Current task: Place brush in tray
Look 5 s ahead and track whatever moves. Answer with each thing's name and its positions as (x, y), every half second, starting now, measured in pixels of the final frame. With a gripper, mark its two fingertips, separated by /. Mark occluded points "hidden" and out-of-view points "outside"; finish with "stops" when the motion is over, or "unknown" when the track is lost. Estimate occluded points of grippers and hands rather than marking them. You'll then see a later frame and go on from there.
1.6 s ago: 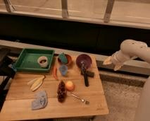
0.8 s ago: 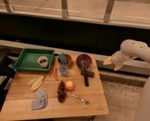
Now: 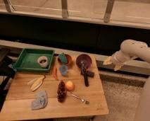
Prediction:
black-handled brush: (85, 73) (85, 73) (85, 73) (85, 73) (85, 73) (85, 73) (85, 73) (85, 73) (84, 74) (84, 74) (85, 70)
purple bowl: (84, 61) (84, 61) (84, 61) (84, 61) (84, 61) (84, 61) (84, 61) (84, 61) (85, 62) (86, 62) (88, 61)
robot's right gripper: (105, 63)/(117, 69) (105, 63)/(117, 69) (99, 64)/(111, 68) (88, 68)/(100, 70) (83, 67)/(95, 69) (82, 67)/(93, 69) (79, 68)/(90, 69) (79, 70)/(90, 71) (82, 71)/(87, 72) (84, 72)/(85, 72) (86, 68)/(86, 68)

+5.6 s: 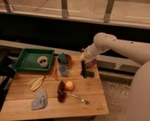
black-handled brush: (83, 63) (75, 57) (66, 53) (65, 53) (54, 53) (37, 54) (36, 54) (31, 58) (30, 59) (32, 58) (31, 58)
robot's right gripper: (84, 61)/(85, 61) (75, 55)/(76, 56) (66, 51)/(67, 51) (65, 52)/(66, 52) (54, 52)/(54, 52) (36, 54)/(37, 53) (36, 54)/(37, 54) (27, 57)/(28, 57) (27, 59)/(28, 59) (31, 57)/(32, 57) (29, 57)/(30, 56)

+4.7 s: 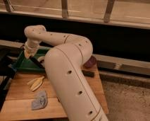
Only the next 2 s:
black-handled brush: (32, 58) (30, 58) (31, 61) (32, 61) (33, 62)
robot's right gripper: (31, 57)/(31, 56) (29, 57)/(30, 57) (29, 61)/(31, 60) (25, 63)/(35, 59) (25, 61)/(38, 57)

